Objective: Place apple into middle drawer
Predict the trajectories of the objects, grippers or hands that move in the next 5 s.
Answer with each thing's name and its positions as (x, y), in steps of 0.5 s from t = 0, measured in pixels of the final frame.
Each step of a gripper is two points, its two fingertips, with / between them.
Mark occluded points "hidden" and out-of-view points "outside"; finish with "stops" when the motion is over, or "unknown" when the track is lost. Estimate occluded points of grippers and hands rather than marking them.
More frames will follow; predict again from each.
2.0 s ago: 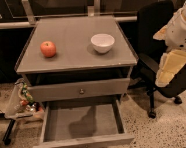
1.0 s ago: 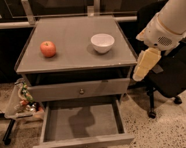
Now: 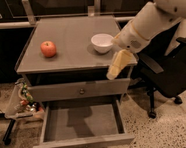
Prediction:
robot gripper with yellow fingers: (110, 78)/(112, 41) (88, 76)/(86, 42) (79, 76)/(77, 43) (74, 75)/(75, 45) (67, 69)/(71, 44) (64, 64)/(70, 40) (62, 64)/(69, 40) (54, 61)/(64, 38) (49, 60)/(59, 37) (46, 59)/(56, 37) (44, 57)/(53, 37)

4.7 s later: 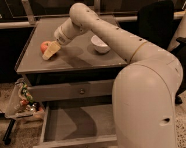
red apple: (48, 49) (48, 49) (49, 48) (49, 47) (50, 47) (56, 46) (62, 58) (67, 70) (68, 73) (74, 91) (81, 109)
robot gripper with yellow fingers: (45, 58)/(54, 37) (44, 57)/(52, 38) (44, 55)/(50, 39) (45, 53)/(49, 41) (46, 53)/(50, 40) (50, 52)/(56, 40) (56, 64)/(61, 52) (60, 77)/(66, 64) (61, 79)/(67, 66) (67, 97)/(73, 85) (73, 115)/(79, 103)

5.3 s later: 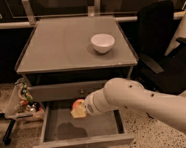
red apple: (81, 109) (79, 118) (78, 121) (78, 121) (78, 121) (79, 119) (81, 118) (82, 117) stops
robot gripper with yellow fingers: (73, 115)/(79, 103) (71, 124)/(77, 113) (71, 126)/(77, 116) (71, 125)/(77, 116) (71, 124)/(76, 116) (73, 122)/(78, 115) (74, 121)/(80, 114) (76, 119)/(82, 113) stops

